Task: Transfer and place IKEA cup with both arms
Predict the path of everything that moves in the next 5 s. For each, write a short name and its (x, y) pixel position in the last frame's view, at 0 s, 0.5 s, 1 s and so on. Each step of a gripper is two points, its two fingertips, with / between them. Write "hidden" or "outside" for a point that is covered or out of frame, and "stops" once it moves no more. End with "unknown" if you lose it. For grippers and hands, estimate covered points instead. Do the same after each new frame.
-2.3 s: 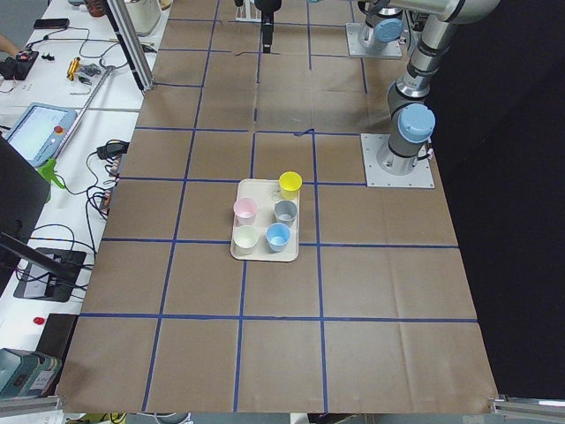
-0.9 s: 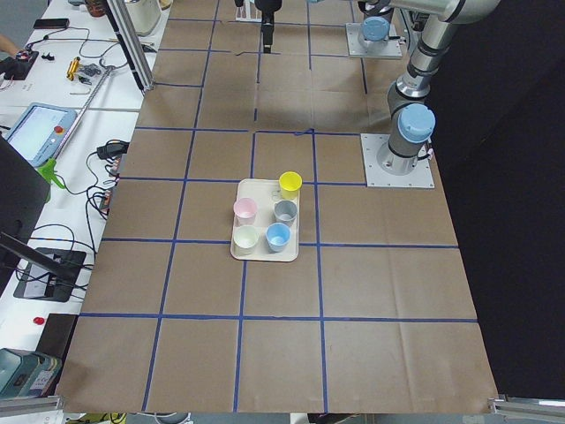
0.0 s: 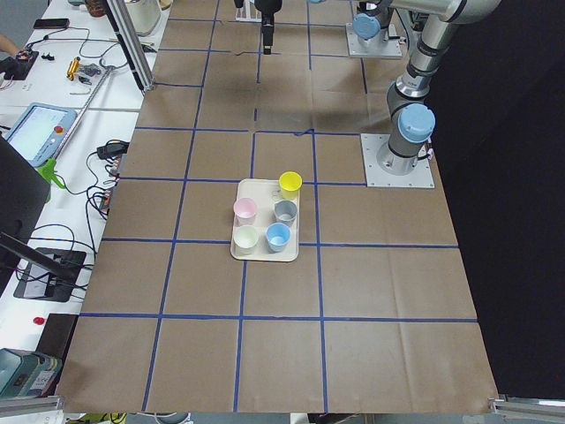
robot's left gripper: (267, 55)/(267, 36) (267, 55)/(267, 37) (267, 55)/(267, 37) (267, 55)/(267, 37) (267, 55)/(267, 37) (267, 55)/(267, 36) (267, 55)/(267, 36) (269, 53)/(269, 35) (275, 55)/(273, 33) (285, 60)/(283, 32) (278, 50)/(275, 18)

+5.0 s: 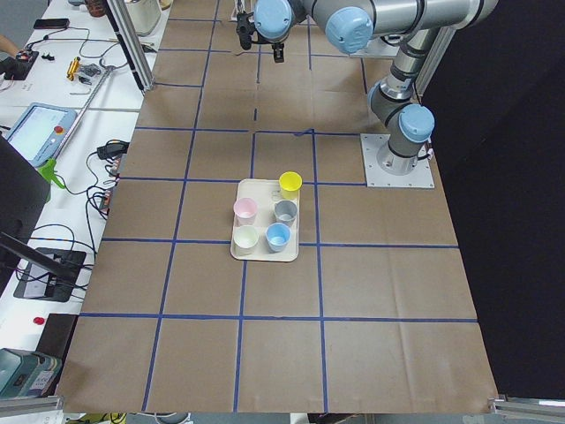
robot's left gripper: (279, 51)/(276, 19) (269, 38)/(267, 6) (270, 18)/outside (256, 21)/outside (256, 15)/outside (260, 8)/outside outside outside outside (269, 22)/(269, 21) (266, 76)/(267, 75)
robot's right gripper: outside outside outside outside/(274, 4) outside/(273, 8) outside/(273, 9) outside/(273, 9) outside/(273, 9) outside/(272, 5) outside/(271, 0) outside

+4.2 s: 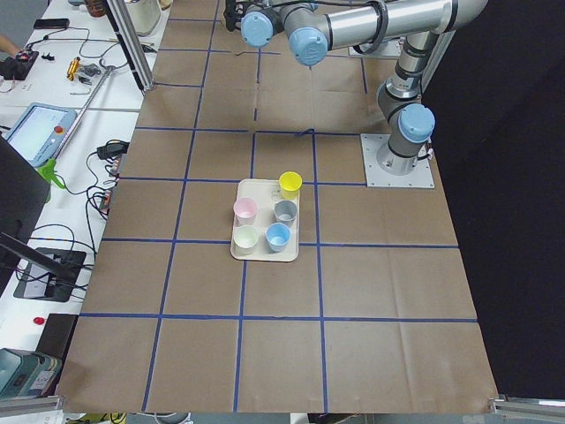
light blue cup: hidden hidden (248, 135) (249, 145) (249, 164) (251, 177) (253, 181) (256, 183) (261, 181) stops
robot's left gripper: (262, 7)/(262, 6) (271, 46)/(271, 46) (259, 102)/(260, 102) (245, 141)/(245, 141) (249, 162)/(249, 161) (255, 168)/(255, 167) (257, 172)/(258, 171) (257, 175)/(258, 172) (254, 179)/(261, 163) (256, 159)/(263, 141) (257, 109)/(261, 90)
robot's right gripper: outside/(273, 3) outside outside outside outside outside outside outside stops

